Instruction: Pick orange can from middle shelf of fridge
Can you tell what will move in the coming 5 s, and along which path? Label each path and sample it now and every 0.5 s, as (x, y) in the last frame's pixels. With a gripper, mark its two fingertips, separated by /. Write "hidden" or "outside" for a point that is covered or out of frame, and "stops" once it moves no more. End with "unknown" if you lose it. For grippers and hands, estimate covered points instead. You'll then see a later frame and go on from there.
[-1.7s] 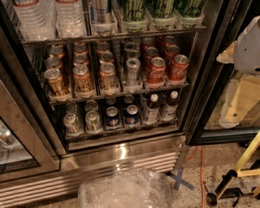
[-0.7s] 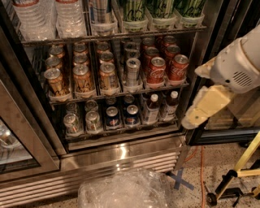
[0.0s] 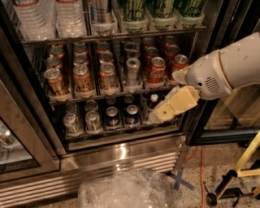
robot gripper with yellow fingers: (152, 119)/(173, 75) (145, 120)/(168, 78) (121, 120)/(152, 84) (94, 118)/(133, 91) (88, 113)/(128, 91) (87, 108)/(125, 90) (78, 114)/(122, 94) (65, 124)/(116, 103) (52, 134)/(104, 112) (41, 143)/(97, 118) (53, 131)/(107, 113)

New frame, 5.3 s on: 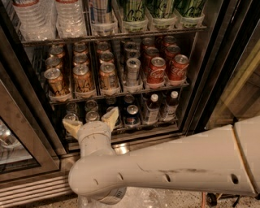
robot gripper with yellow fingers: (64, 121)/(117, 108) (65, 117)/(120, 106) (66, 113)/(119, 102) (69, 100)/(111, 94) (72, 91)/(102, 87) (69, 90)/(99, 87) (67, 92)/(96, 87) (69, 88)/(97, 85) (69, 83)/(96, 80) (69, 79)/(96, 76) (70, 76)/(97, 73)

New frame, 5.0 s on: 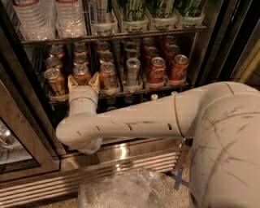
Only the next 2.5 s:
orange can: (83, 80) (84, 80) (84, 79) (83, 76) (80, 73) (76, 89)
orange can: (82, 68) (82, 68) (82, 68) (82, 68) hidden (83, 79)
orange can: (82, 57) (82, 57) (82, 57) (82, 58) (82, 62) (82, 66)
robot gripper with yellow fingers: (70, 76)/(97, 73) (72, 77)/(96, 74) (73, 77)/(94, 74) (71, 73)/(94, 70) (67, 70)/(91, 67) (61, 88)/(88, 84)

